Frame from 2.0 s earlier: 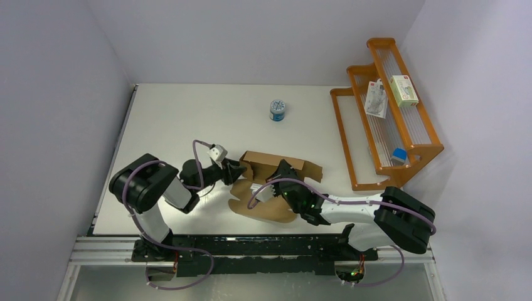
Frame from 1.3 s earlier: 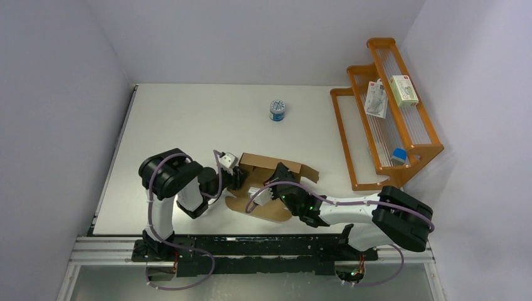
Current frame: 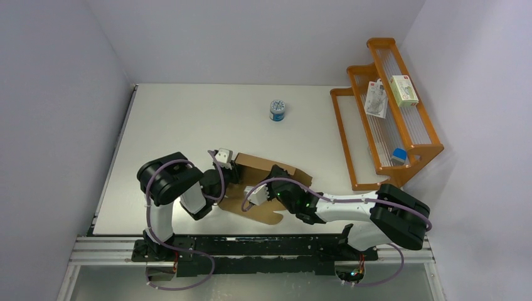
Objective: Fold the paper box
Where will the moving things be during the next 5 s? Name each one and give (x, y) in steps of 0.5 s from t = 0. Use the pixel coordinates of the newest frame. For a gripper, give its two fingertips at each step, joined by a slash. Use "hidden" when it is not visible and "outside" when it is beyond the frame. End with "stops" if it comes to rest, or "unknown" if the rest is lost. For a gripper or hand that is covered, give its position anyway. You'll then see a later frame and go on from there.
brown cardboard box: (262, 187) (260, 188) (258, 189) (256, 190) (255, 190) (254, 183) (249, 184) stops
robot's left gripper: (240, 161)/(243, 162) (235, 162)/(237, 162) (231, 163)/(232, 163) (224, 164)/(231, 165) (213, 164)/(228, 165) (209, 166)/(225, 165) (207, 148)/(227, 147) (221, 147)/(238, 147) (224, 151)/(241, 152) (228, 153)/(244, 153) (223, 160)/(238, 160)
robot's right gripper: (273, 167)/(273, 166) (269, 167)/(269, 167) (266, 168)/(266, 168) (265, 168)/(265, 168) (266, 168)/(266, 165) (264, 169)/(265, 162) (267, 157)/(275, 146) (294, 156)/(308, 151) (286, 168)/(298, 163) (282, 170)/(294, 165) (273, 161)/(286, 156)

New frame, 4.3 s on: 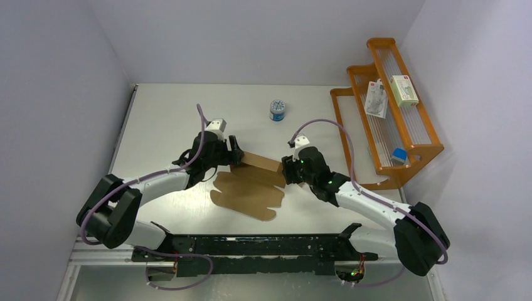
brown cardboard box: (249, 184) (248, 185) (247, 185) (247, 185) (247, 185) (244, 178) (237, 156) (234, 159) (233, 162) (235, 160) (235, 156)
robot's left gripper: (227, 152)/(243, 153) (227, 156)/(242, 156) (215, 162)/(232, 161) (215, 162)/(232, 161) (207, 158)/(227, 157) (235, 170)/(252, 177) (247, 182)/(265, 193) (251, 171)/(268, 183) (253, 173)/(267, 184) (255, 173)/(261, 177) (248, 167)/(254, 169)
robot's right gripper: (283, 171)/(295, 166) (277, 165)/(290, 161) (275, 154)/(289, 149) (284, 160)/(298, 158) (287, 163)/(302, 161) (280, 164)/(283, 162) (277, 165)/(278, 165) (277, 171)/(278, 170) stops

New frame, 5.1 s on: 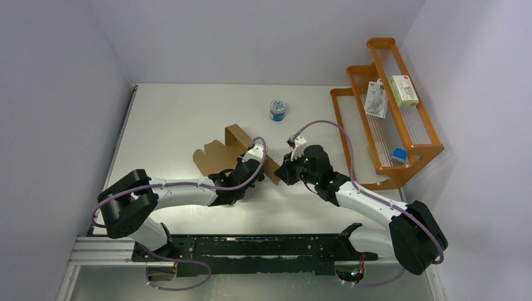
brown cardboard box: (234, 158) (232, 163) (233, 165) (234, 164) (233, 164) (230, 164) (229, 163) (229, 161) (227, 165) stops
robot's left gripper: (247, 167)/(253, 169) (246, 174)/(252, 176) (239, 175)/(250, 177) (239, 173)/(248, 174) (241, 178)/(254, 181) (242, 180)/(261, 188) (242, 172)/(261, 180) (242, 167)/(260, 174) (237, 161)/(253, 165) (243, 173)/(261, 183) (244, 170)/(259, 177)

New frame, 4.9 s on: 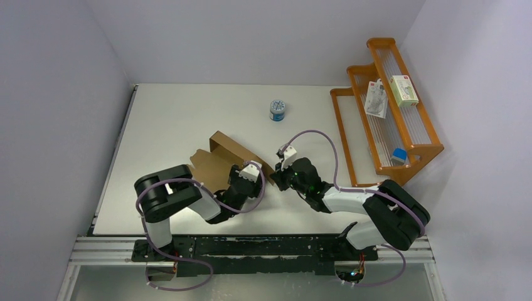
brown cardboard box: (226, 165) (229, 158) (226, 160) (228, 160) (227, 162) (228, 162) (229, 166) (228, 169) (223, 163) (224, 153) (224, 157)
robot's left gripper: (244, 170)/(259, 178) (244, 169)/(254, 172) (238, 165)/(248, 167) (240, 168)/(250, 170) (243, 169)/(252, 170) (244, 168)/(253, 169) (246, 168)/(255, 169) (251, 168)/(261, 169) (239, 174)/(249, 175) (225, 174)/(235, 173) (237, 174)/(243, 174)
robot's right gripper: (271, 175)/(271, 175) (270, 175)/(271, 175) (270, 176)/(270, 175) (270, 173)/(270, 172) (262, 170)/(270, 165) (261, 157)/(268, 153) (259, 156)/(263, 155) (260, 152)/(261, 152) (257, 152)/(257, 152) (255, 153)/(255, 153) (258, 147)/(258, 147)

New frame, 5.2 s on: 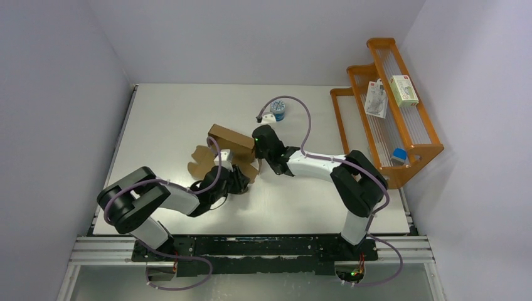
brown cardboard box: (224, 158) (230, 169) (232, 169) (229, 172) (226, 176) (224, 182) (220, 182) (213, 176) (214, 172) (217, 177) (221, 179)
robot's left gripper: (244, 179)/(250, 179) (254, 182)/(259, 183) (254, 183)/(259, 183) (254, 183)/(259, 183) (254, 183)/(258, 183) (250, 185)/(255, 186) (248, 186)/(254, 186) (227, 183)/(236, 182) (220, 181)/(227, 180) (228, 185)/(234, 184) (233, 185)/(239, 184)
robot's right gripper: (258, 146)/(258, 146) (254, 148)/(258, 148) (263, 148)/(269, 147) (252, 158)/(258, 156) (246, 161)/(251, 156) (248, 159)/(250, 158) (248, 159)/(248, 159) (250, 159)/(250, 158) (250, 158)/(250, 158) (248, 160)/(249, 159) (243, 164)/(246, 161)

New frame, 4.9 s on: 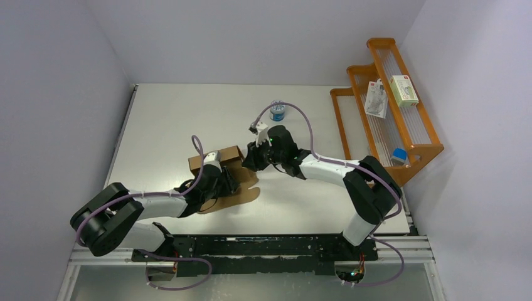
brown cardboard box: (221, 179) (222, 179) (222, 180) (223, 181) (223, 181) (224, 182) (224, 183) (221, 187) (217, 192) (213, 194) (212, 195)
robot's left gripper: (233, 185)/(239, 184) (234, 185)/(240, 184) (234, 184)/(240, 184) (236, 184)/(241, 183) (236, 184)/(242, 183) (237, 184)/(243, 183) (238, 184)/(243, 183) (238, 184)/(243, 183) (231, 187)/(239, 187) (218, 164)/(232, 163) (185, 166)/(204, 160)
robot's right gripper: (242, 164)/(246, 161) (240, 171)/(243, 164) (242, 169)/(243, 163) (239, 171)/(239, 163) (235, 163)/(235, 163) (239, 157)/(240, 157) (233, 157)/(238, 148) (223, 158)/(226, 148) (225, 165)/(227, 156) (224, 170)/(225, 160) (223, 172)/(224, 162)

